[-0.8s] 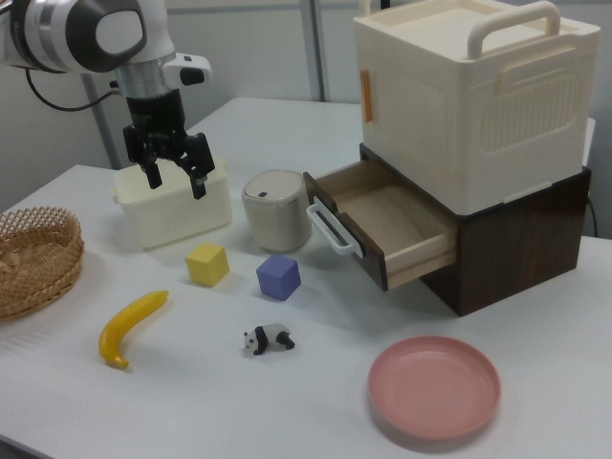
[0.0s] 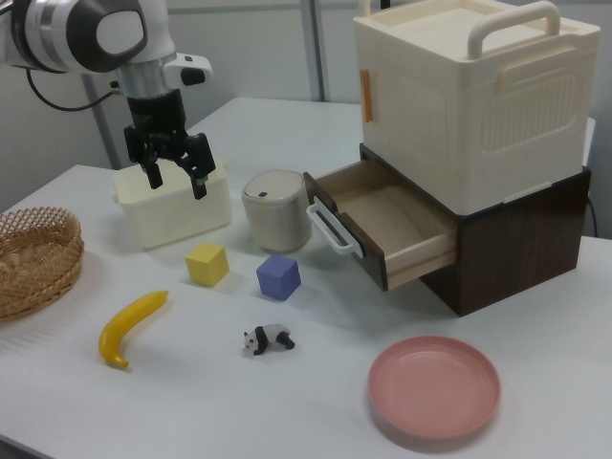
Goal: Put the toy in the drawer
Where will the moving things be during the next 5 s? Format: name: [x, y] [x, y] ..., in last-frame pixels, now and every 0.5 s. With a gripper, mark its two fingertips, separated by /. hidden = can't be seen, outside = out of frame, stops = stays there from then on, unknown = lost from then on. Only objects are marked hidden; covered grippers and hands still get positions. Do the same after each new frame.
toy panda: [269, 339] [269, 339] [269, 339] [269, 339] [269, 339] [275, 305] [282, 265] [289, 224] [309, 204] [331, 189] [352, 187]
gripper: [201, 197]/[160, 188] [218, 202]/[179, 192] [251, 219]/[215, 203] [268, 281]/[243, 257] [281, 340]/[265, 309] [277, 351]/[266, 330] [280, 313]/[271, 301] [297, 239]/[285, 229] [314, 193]/[298, 188] [343, 178]/[323, 183] [369, 187]/[353, 201]

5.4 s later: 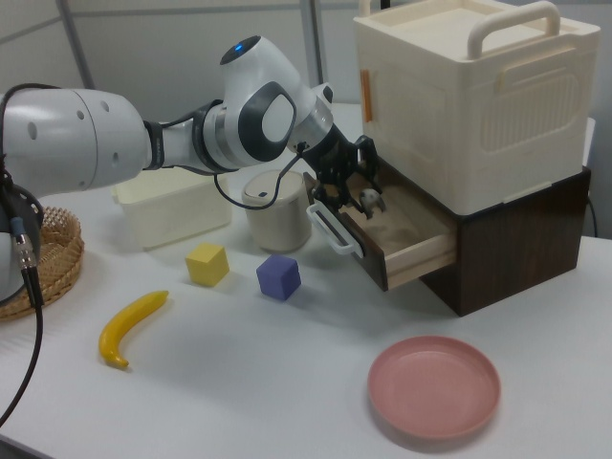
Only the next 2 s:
toy panda: [370, 200] [378, 217] [386, 235] stops
gripper: [379, 192]/[362, 209] [379, 186]/[362, 204] [349, 160]/[327, 173] [274, 171]/[247, 174] [237, 181]/[196, 179]

